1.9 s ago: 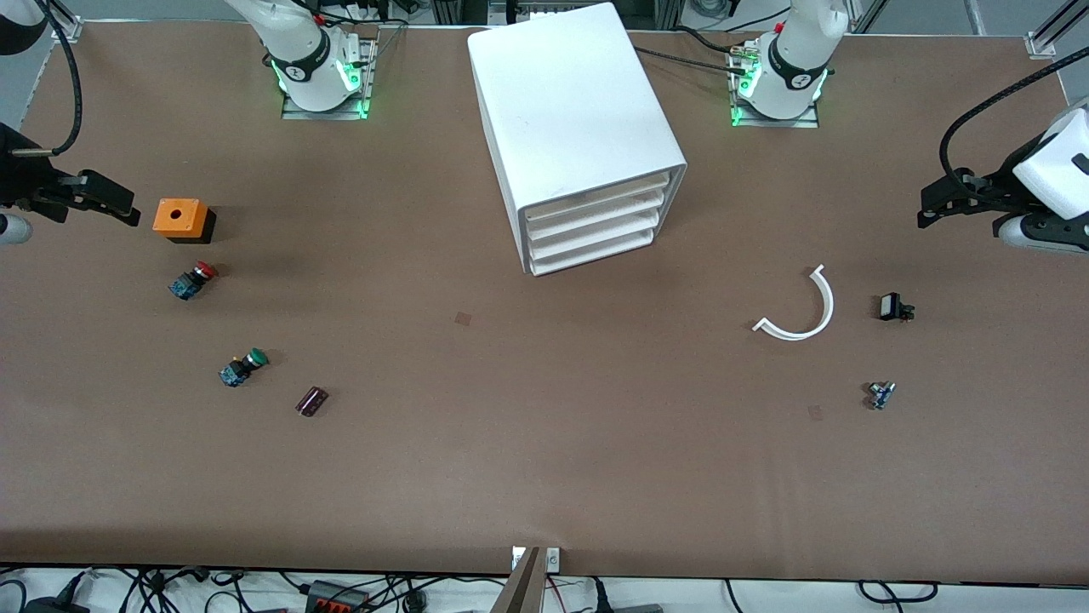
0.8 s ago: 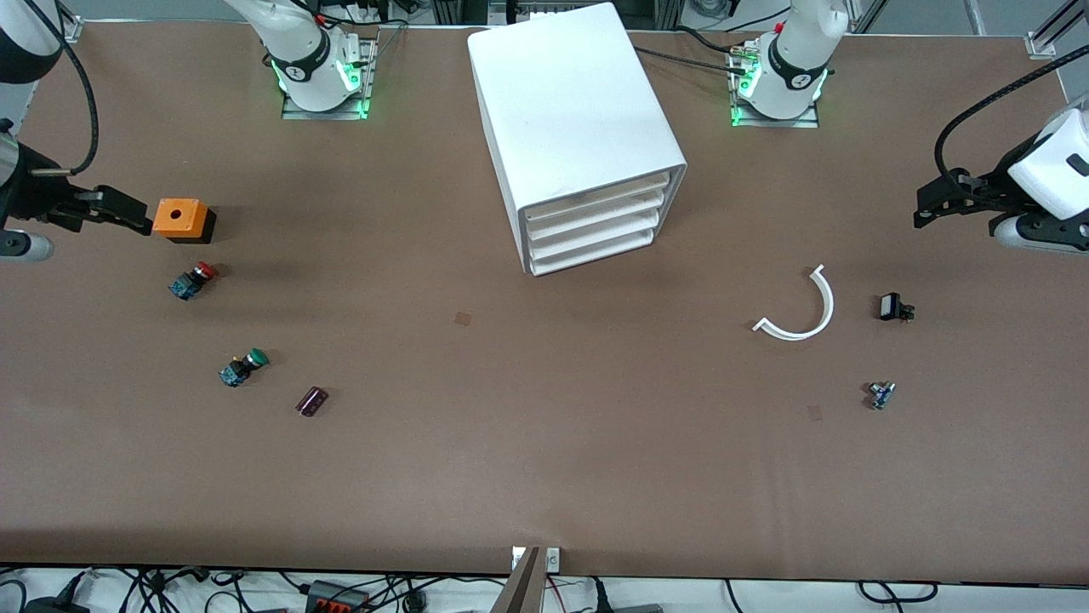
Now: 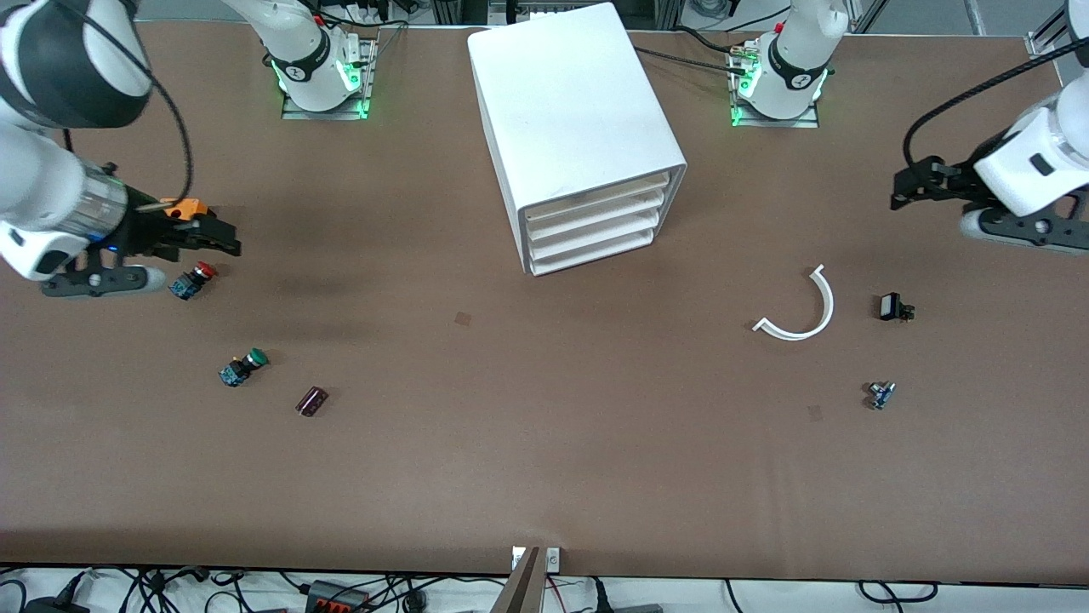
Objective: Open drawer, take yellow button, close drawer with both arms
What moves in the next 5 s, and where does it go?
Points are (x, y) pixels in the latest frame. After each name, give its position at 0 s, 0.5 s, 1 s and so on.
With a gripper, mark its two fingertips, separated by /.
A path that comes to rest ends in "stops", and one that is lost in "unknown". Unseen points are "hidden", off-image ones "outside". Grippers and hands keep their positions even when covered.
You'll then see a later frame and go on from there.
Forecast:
white top drawer: (575, 121) (575, 121) (575, 121) (575, 121) (575, 121) (575, 121) (578, 130) (588, 159) (598, 186) (602, 196) (602, 198)
yellow push button: hidden hidden hidden hidden hidden hidden (580, 189) (588, 211) (600, 238) (602, 247) (602, 249)
robot's left gripper: (894, 205)/(960, 216) (787, 191)/(835, 210) (691, 192)/(713, 225) (642, 204)/(645, 233) (619, 201)/(616, 215) (613, 181)/(610, 192) (613, 187)/(613, 189) (625, 216)/(625, 218) (637, 246)/(637, 248) (642, 265)/(641, 270) (658, 271)/(662, 284)
robot's right gripper: (178, 255)/(235, 250) (253, 271)/(310, 258) (306, 284)/(361, 265) (313, 284)/(368, 265) (312, 285)/(367, 266) (309, 290)/(365, 271) (310, 300)/(367, 280) (326, 321)/(383, 300) (360, 329)/(415, 306) (397, 325)/(452, 301) (454, 294)/(511, 271)

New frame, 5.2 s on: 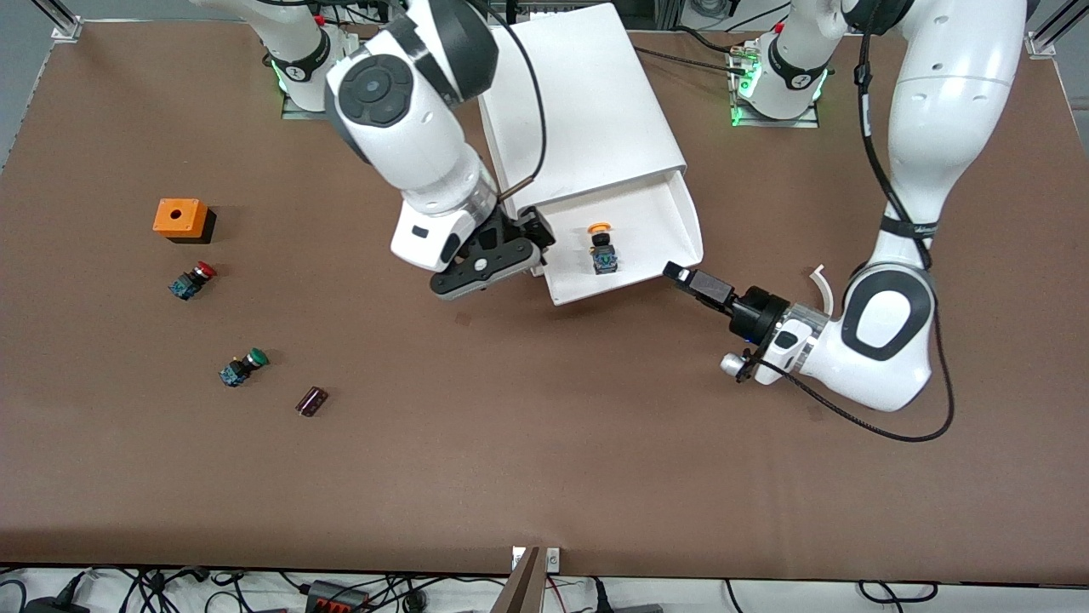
white top drawer: (602, 198) (602, 198) (602, 198) (602, 198) (602, 198) (602, 198) (602, 198) (602, 198) (602, 196) (592, 168) (580, 138)
yellow push button: (602, 249) (602, 249) (602, 249) (602, 249) (603, 250) (587, 261) (513, 287) (425, 308) (343, 327) (347, 332) (360, 333)
robot's left gripper: (664, 267)/(674, 280) (704, 283)/(735, 290) (754, 296)/(806, 296) (768, 305)/(824, 304) (768, 305)/(825, 305) (767, 306)/(825, 306) (719, 317)/(778, 310) (650, 337)/(703, 328) (627, 307)/(678, 299) (603, 264)/(651, 254) (596, 241)/(645, 231)
robot's right gripper: (483, 286)/(539, 263) (538, 272)/(594, 252) (575, 265)/(628, 248) (584, 262)/(629, 247) (592, 265)/(618, 256) (589, 268)/(613, 262) (490, 300)/(517, 298) (386, 321)/(411, 320) (332, 339)/(355, 335) (340, 342)/(360, 337) (350, 341)/(369, 337)

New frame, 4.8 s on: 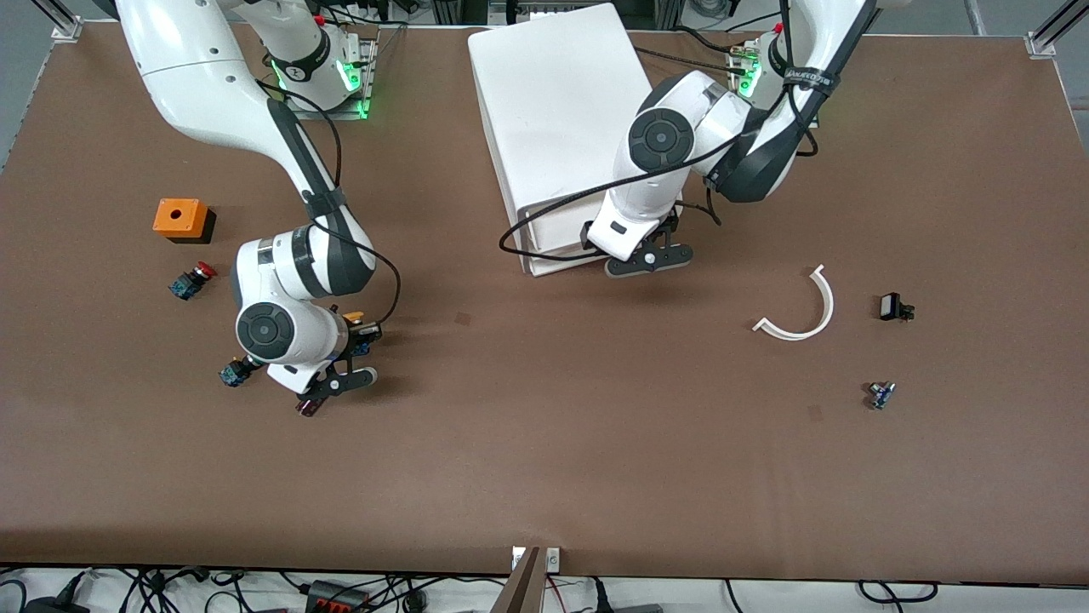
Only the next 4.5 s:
white top drawer: (584, 148) (577, 126) stops
robot's left gripper: (599, 248)/(648, 238) (590, 231)/(638, 221) (583, 220)/(632, 210) (583, 219)/(631, 209) (628, 245)/(684, 236) (752, 272)/(816, 276) (859, 251)/(928, 264) (901, 219)/(970, 232) stops
robot's right gripper: (347, 342)/(366, 337) (348, 343)/(371, 337) (302, 346)/(353, 335) (223, 328)/(282, 320) (144, 318)/(209, 318) (106, 303)/(172, 306) (32, 271)/(99, 277) (36, 256)/(103, 263) (52, 231)/(117, 236) (56, 231)/(121, 237)

